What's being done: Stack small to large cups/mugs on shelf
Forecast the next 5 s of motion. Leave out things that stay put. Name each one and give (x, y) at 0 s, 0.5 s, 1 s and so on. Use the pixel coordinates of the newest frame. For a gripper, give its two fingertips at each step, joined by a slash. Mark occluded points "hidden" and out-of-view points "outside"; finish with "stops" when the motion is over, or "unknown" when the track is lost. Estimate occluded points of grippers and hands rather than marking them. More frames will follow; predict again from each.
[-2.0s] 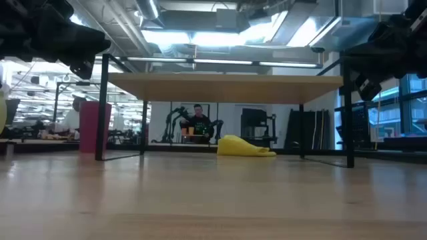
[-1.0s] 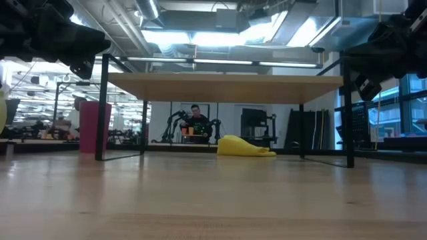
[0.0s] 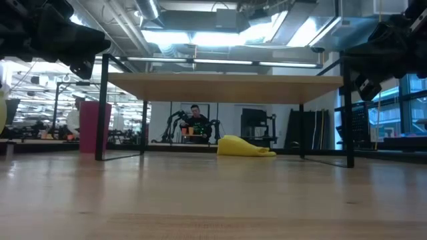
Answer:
robot's left gripper: (109, 42)/(104, 36) (107, 10)/outside outside outside (84, 15)/(85, 14) (108, 46)/(111, 44) (95, 72)/(97, 71) (82, 90)/(84, 90) (96, 101)/(99, 102) (95, 109)/(97, 110) (94, 105)/(94, 105)

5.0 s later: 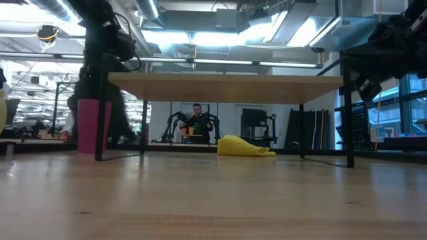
tall magenta cup: (93, 126) (95, 126) (97, 126) (96, 123) (94, 118) (97, 102) (127, 45) (167, 23) (179, 28) (169, 35) (159, 41)
robot's left gripper: (94, 105)/(94, 105) (96, 101)/(96, 101) (98, 105)/(99, 105) (96, 106)/(98, 106) (92, 114)/(92, 114) (93, 88)/(93, 88) (129, 23)/(129, 23) (161, 9)/(161, 9) (166, 23)/(166, 23) (150, 41)/(150, 41) (153, 38)/(153, 38)
robot's right gripper: (342, 55)/(337, 63) (342, 55)/(337, 63) (342, 55)/(337, 63) (342, 55)/(337, 63) (342, 55)/(337, 63) (342, 55)/(337, 63) (342, 55)/(337, 63) (342, 55)/(337, 63) (342, 55)/(337, 63) (342, 55)/(337, 63) outside

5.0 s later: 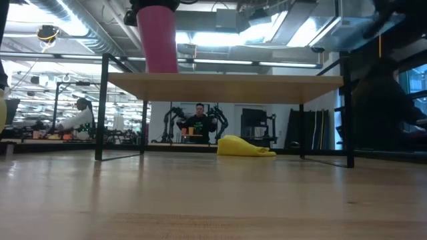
robot's left gripper: (153, 38)/(153, 38) (153, 41)/(153, 41) (153, 39)/(153, 39) (153, 39)/(153, 39) (153, 39)/(153, 39) (152, 40)/(153, 39) (152, 40)/(154, 36) outside outside outside outside
robot's right gripper: outside outside (222, 35)/(225, 40) (188, 57)/(190, 63) (181, 62)/(182, 66) (175, 57)/(176, 62) (176, 61)/(177, 65) (177, 56)/(178, 61) (219, 8)/(220, 13) outside/(318, 4) outside

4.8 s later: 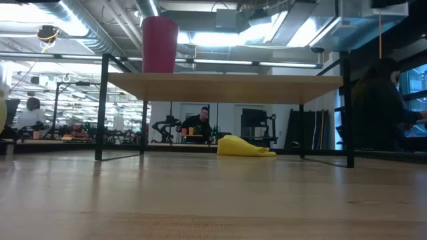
pink ribbed mug: hidden hidden hidden hidden hidden hidden hidden hidden (239, 21) (227, 31) (215, 42)
robot's left gripper: outside outside outside outside outside outside outside outside (59, 13)/(59, 3) (66, 20)/(66, 10) (68, 23)/(68, 14)
robot's right gripper: (392, 1)/(392, 8) outside outside outside outside outside outside (376, 25)/(376, 28) (254, 32)/(256, 34) (231, 55)/(234, 56) (221, 61)/(225, 64)

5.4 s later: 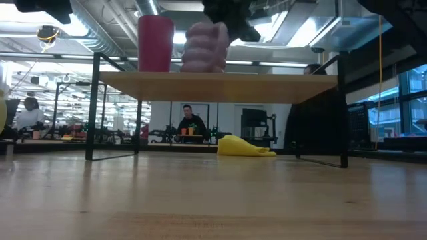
yellow mug: (2, 113) (2, 113) (2, 113) (2, 113) (2, 113) (2, 113) (2, 113) (2, 113) (2, 113) (3, 80) (5, 39)
robot's left gripper: (68, 23)/(68, 14) (68, 21)/(69, 12) (68, 21)/(69, 12) (71, 22)/(72, 14) (73, 19)/(74, 10) (72, 19)/(73, 10) (26, 17)/(20, 6) outside outside outside outside
robot's right gripper: (215, 48)/(220, 52) (209, 42)/(215, 49) (227, 23)/(233, 30) (232, 19)/(233, 19) (218, 31)/(218, 31) (214, 28)/(214, 29) outside outside outside outside outside

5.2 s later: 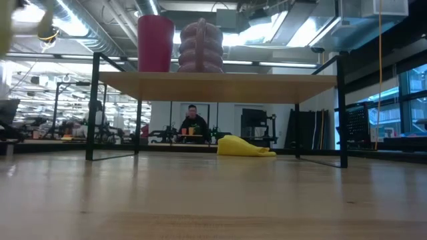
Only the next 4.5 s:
yellow mug: (5, 23) (127, 16) (250, 10) (258, 34) (257, 49) (261, 47) (266, 44) (266, 44) (262, 57) (255, 53)
robot's left gripper: outside outside (248, 13)/(248, 13) (263, 46)/(263, 46) (264, 50)/(264, 50) (270, 45)/(270, 45) (272, 43)/(272, 43) (272, 44)/(271, 44) (264, 50)/(264, 50) (257, 54)/(256, 54)
robot's right gripper: outside outside outside outside outside/(319, 15) (298, 16)/(306, 29) (299, 24)/(300, 27) (296, 32)/(296, 33) (295, 30)/(297, 34) (290, 29)/(293, 33)

